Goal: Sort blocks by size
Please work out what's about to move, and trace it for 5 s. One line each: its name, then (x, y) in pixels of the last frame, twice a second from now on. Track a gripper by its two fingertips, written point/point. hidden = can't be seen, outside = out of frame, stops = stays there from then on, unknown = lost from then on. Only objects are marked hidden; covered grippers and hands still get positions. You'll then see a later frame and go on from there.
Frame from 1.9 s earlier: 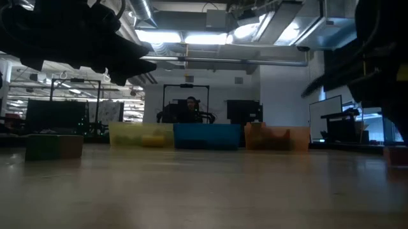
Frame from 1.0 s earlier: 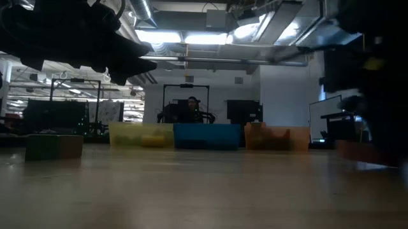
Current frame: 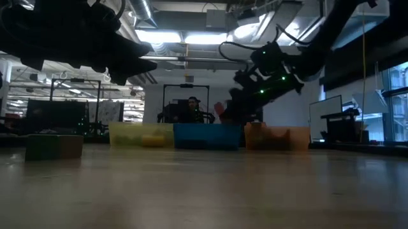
red rectangular block: (223, 114) (202, 138) stops
green block: (43, 148) (43, 148) (43, 148) (43, 148) (43, 148) (43, 148) (43, 148) (43, 148) (44, 147) (46, 144) (66, 116)
plain wooden block: (67, 146) (67, 146) (67, 146) (67, 146) (67, 146) (67, 146) (67, 146) (67, 146) (68, 146) (71, 146) (80, 146)
robot's left gripper: (156, 66)/(150, 54) (155, 67)/(149, 56) (155, 67)/(149, 55) (157, 59)/(151, 47) (154, 69)/(149, 55) (111, 103)/(99, 93) (61, 121)/(45, 115) (42, 138)/(26, 135) (52, 153)/(40, 155) (49, 154)/(47, 154) (48, 137)/(46, 136)
robot's right gripper: (220, 118)/(223, 118) (198, 88)/(201, 93) (173, 45)/(173, 50) (162, 37)/(164, 42) (160, 25)/(160, 32) (163, 40)/(162, 46) (164, 52)/(165, 57) (165, 56)/(166, 61) (165, 56)/(166, 61) (172, 48)/(172, 53) (211, 34)/(210, 39)

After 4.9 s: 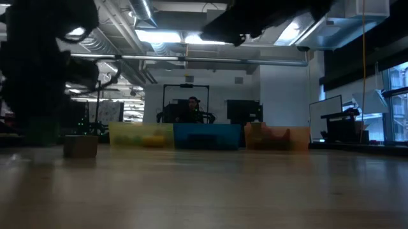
green block: (42, 132) (161, 51) (203, 66) (244, 82) (278, 98) (276, 114) (275, 128) stops
robot's left gripper: (42, 147)/(40, 147) (155, 77)/(155, 75) (230, 60)/(231, 59) (267, 86)/(269, 86) (272, 96)/(275, 96) (270, 99)/(277, 98) (273, 86)/(280, 85) (270, 73)/(277, 73) (272, 79)/(279, 79) (261, 84)/(266, 84) (257, 82)/(261, 79)
robot's right gripper: (202, 33)/(200, 39) (255, 34)/(254, 36) (272, 21)/(270, 24) (311, 22)/(306, 32) (317, 24)/(311, 34) (362, 37)/(354, 49) (399, 44)/(395, 57) outside outside outside outside

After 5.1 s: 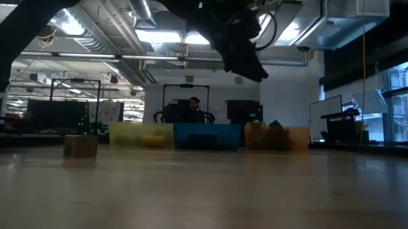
orange cylinder block: hidden hidden hidden hidden hidden hidden hidden (193, 89) (160, 104) (141, 123) (134, 131)
robot's left gripper: (260, 81)/(264, 78) (267, 74)/(270, 71) (266, 60)/(269, 55) (265, 51)/(267, 45) (247, 24)/(248, 16) outside (155, 33)/(152, 23) (131, 62)/(129, 53) (133, 58)/(132, 49) (133, 58)/(132, 49) (116, 77)/(112, 70)
robot's right gripper: outside outside outside outside outside outside outside (176, 69)/(180, 71) (159, 102)/(164, 103) (143, 101)/(150, 104) (163, 97)/(172, 98)

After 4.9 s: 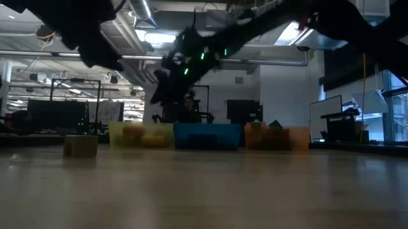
plain wooden block: (80, 146) (80, 146) (80, 146) (81, 146) (83, 145) (92, 138) (133, 112) (221, 55) (260, 76) (286, 101) (280, 117)
robot's left gripper: (125, 68)/(122, 60) (97, 102)/(82, 100) (92, 132)/(73, 134) (88, 135)/(67, 136) (87, 156)/(67, 159) (86, 156)/(67, 160) (128, 128)/(118, 129) (219, 70)/(221, 69) (268, 88)/(273, 87) (285, 110)/(290, 110) (272, 113)/(281, 112)
robot's right gripper: (151, 103)/(161, 106) (200, 41)/(206, 47) outside outside outside (294, 4)/(299, 7) (311, 41)/(313, 51) (333, 61)/(322, 80) (368, 53)/(344, 79) outside/(387, 75) outside/(388, 74)

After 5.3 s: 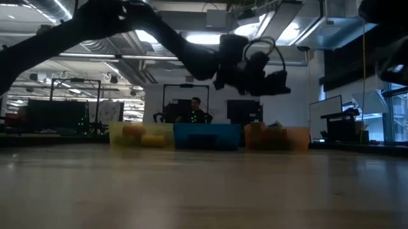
red cylinder block: hidden hidden hidden (299, 148) (258, 145) (252, 144) stops
yellow cylinder block: hidden hidden hidden hidden (397, 158) (335, 135) (255, 105) (175, 81) (157, 108) (153, 124) (150, 133)
robot's left gripper: (278, 92)/(288, 92) (275, 76)/(283, 77) (279, 72)/(286, 72) (280, 75)/(287, 75) (267, 80)/(272, 80) (230, 63)/(234, 58) (182, 57)/(185, 50) (162, 52)/(163, 44) (159, 44)/(160, 36) (143, 44)/(142, 35) (144, 72)/(143, 66)
robot's right gripper: outside outside outside outside outside/(376, 132) (398, 170)/(366, 164) (248, 103)/(242, 101) (165, 82)/(168, 82) (151, 101)/(157, 102) (159, 102)/(166, 104) (214, 82)/(216, 87)

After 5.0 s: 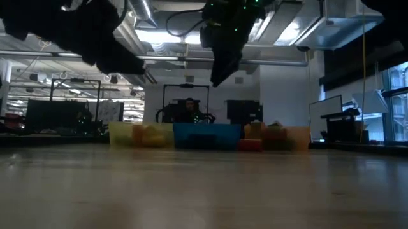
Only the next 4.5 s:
red cylinder block: (250, 145) (251, 145) (251, 145) (249, 143) (229, 123) (188, 96) (162, 107) (149, 116) (148, 123) (146, 130)
robot's left gripper: (145, 70)/(144, 64) (137, 86)/(134, 81) (137, 86)/(134, 81) (137, 86)/(134, 81) (137, 86)/(134, 81) (137, 86)/(134, 81) (139, 80)/(136, 75) stops
robot's right gripper: (212, 83)/(215, 87) (244, 117)/(245, 116) (252, 141)/(254, 137) (255, 153)/(258, 150) (248, 130)/(250, 132) (175, 82)/(178, 85) (152, 94)/(157, 97) (149, 98)/(158, 102) (192, 76)/(199, 83) (281, 54)/(288, 60)

